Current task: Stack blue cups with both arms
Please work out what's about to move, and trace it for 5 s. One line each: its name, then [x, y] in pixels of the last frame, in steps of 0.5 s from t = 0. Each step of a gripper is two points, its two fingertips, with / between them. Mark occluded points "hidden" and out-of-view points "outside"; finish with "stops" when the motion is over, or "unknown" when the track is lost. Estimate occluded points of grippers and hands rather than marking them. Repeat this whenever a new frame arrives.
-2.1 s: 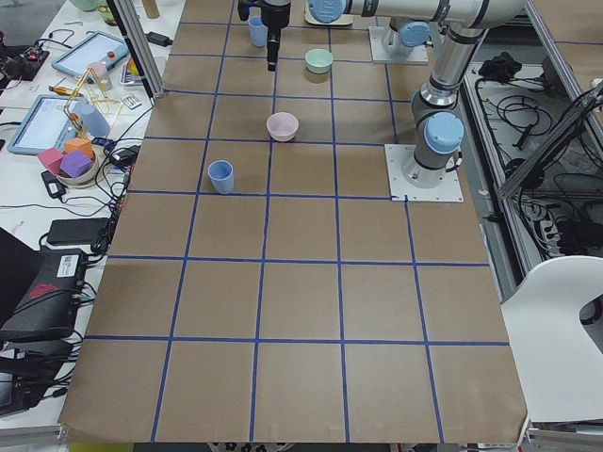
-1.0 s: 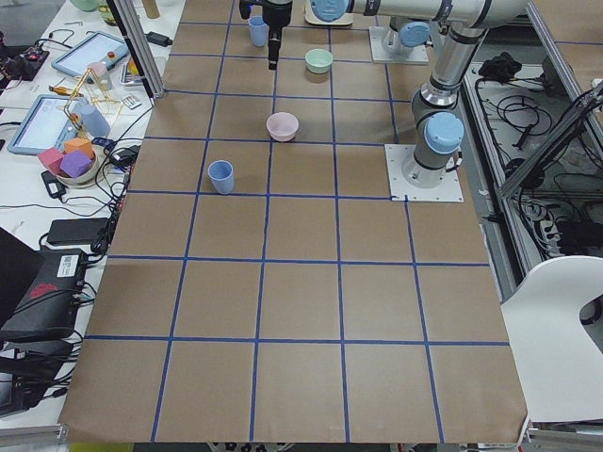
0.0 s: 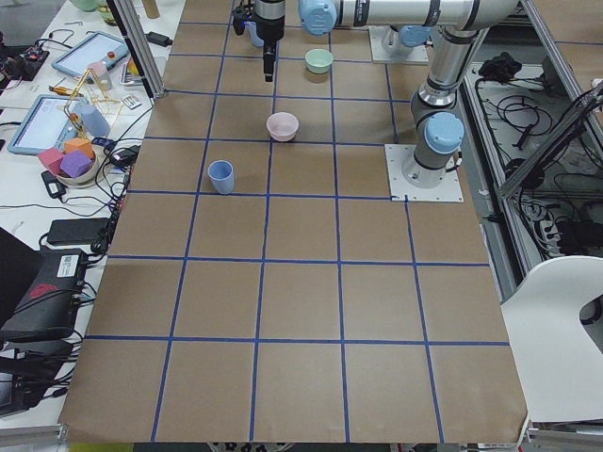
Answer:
blue cup: [221, 177] [221, 177] [221, 177] [221, 177] [220, 177] [211, 156] [214, 123] [220, 88] [229, 80] [237, 78] [238, 82]
robot's left gripper: [263, 93]/[265, 74] [227, 139]/[232, 120] [221, 170]/[228, 150] [223, 175]/[228, 161] [223, 169]/[224, 168] [213, 150]/[213, 149] [209, 110]/[209, 109] [218, 81]/[218, 80] [235, 69]/[235, 68] [238, 71]/[238, 70] [240, 75]/[240, 74]
robot's right gripper: outside outside outside [267, 1]/outside [247, 13]/[247, 3] [251, 21]/[250, 10] [258, 25]/[258, 15] [260, 26]/[260, 20] [262, 23]/[262, 22] [259, 15]/[259, 15] [258, 8]/[258, 8]

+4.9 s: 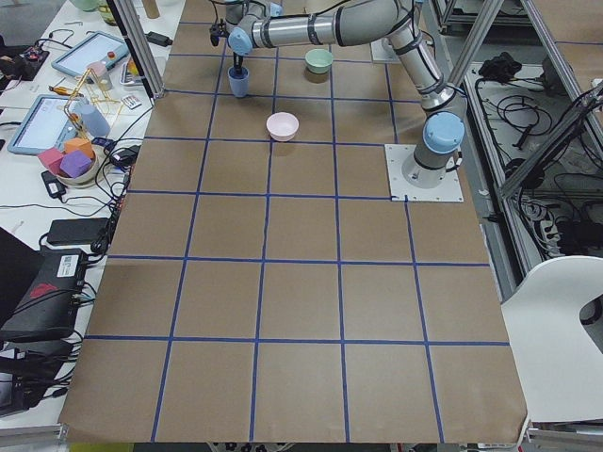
blue cup: hidden hidden hidden hidden [242, 34] [238, 44] [234, 54] [234, 60] [235, 66] [236, 71] [236, 72]
robot's left gripper: [240, 75]/[240, 74] [240, 77]/[240, 74] [235, 75]/[236, 62] [226, 75]/[230, 58] [242, 72]/[247, 54] [263, 64]/[268, 46] [277, 72]/[280, 55] [272, 71]/[275, 54] stops
robot's right gripper: [258, 9]/[258, 8] [259, 0]/outside outside [255, 8]/[255, 7] [245, 25]/[246, 24] [241, 39]/[242, 38] [240, 47]/[241, 47] [240, 50]/[240, 50] [239, 52]/[242, 49] [237, 37]/[245, 25] [250, 15]/[255, 1]

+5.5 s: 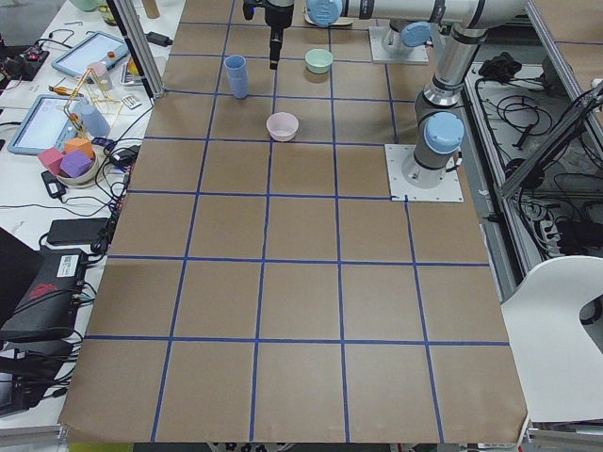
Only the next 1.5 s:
robot's right gripper: [277, 4]/outside [289, 0]/outside outside outside

